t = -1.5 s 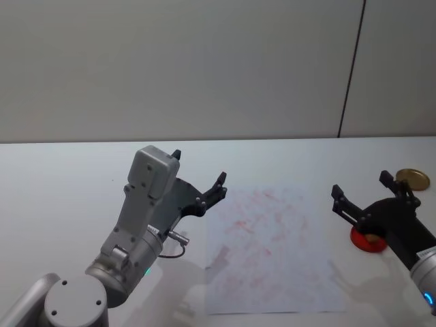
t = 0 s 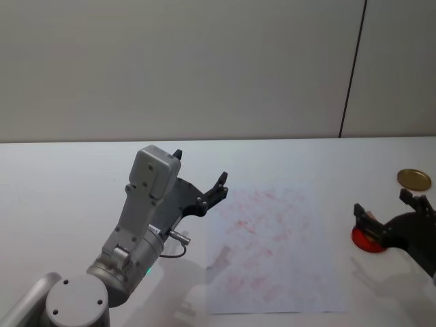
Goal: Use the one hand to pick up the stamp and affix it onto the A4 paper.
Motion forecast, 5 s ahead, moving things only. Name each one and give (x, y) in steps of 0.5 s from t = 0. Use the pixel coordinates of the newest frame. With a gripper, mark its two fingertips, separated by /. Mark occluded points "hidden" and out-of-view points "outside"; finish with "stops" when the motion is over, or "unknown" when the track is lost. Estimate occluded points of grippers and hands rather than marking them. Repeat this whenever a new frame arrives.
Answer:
wooden block stamp: (371, 227) (371, 227) (371, 227) (371, 227) (371, 227) (370, 219) (342, 215) (313, 235) (303, 255) (306, 257) (315, 246)
robot's right gripper: (355, 209)/(397, 193) (361, 225)/(403, 211) (355, 234)/(395, 220) (351, 233)/(385, 221) (356, 227)/(372, 221) (358, 218)/(367, 215) (333, 213)/(342, 209) (301, 239)/(309, 234) (291, 258)/(299, 253) (291, 267)/(299, 261) (291, 270)/(299, 265)

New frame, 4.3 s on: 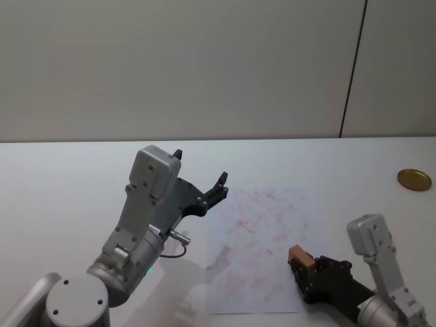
wooden block stamp: (302, 262) (311, 251) (320, 241) (339, 228) (372, 216) (380, 222) (379, 223) (377, 224) (376, 225) stops
robot's right gripper: (291, 264)/(299, 259) (290, 269)/(298, 264) (295, 263)/(303, 258) (329, 224)/(338, 220) (361, 217)/(370, 213) (371, 222)/(381, 219) (372, 225)/(382, 222) (368, 224)/(377, 221) (364, 228)/(373, 225) (350, 225)/(378, 216) (347, 207)/(387, 193)

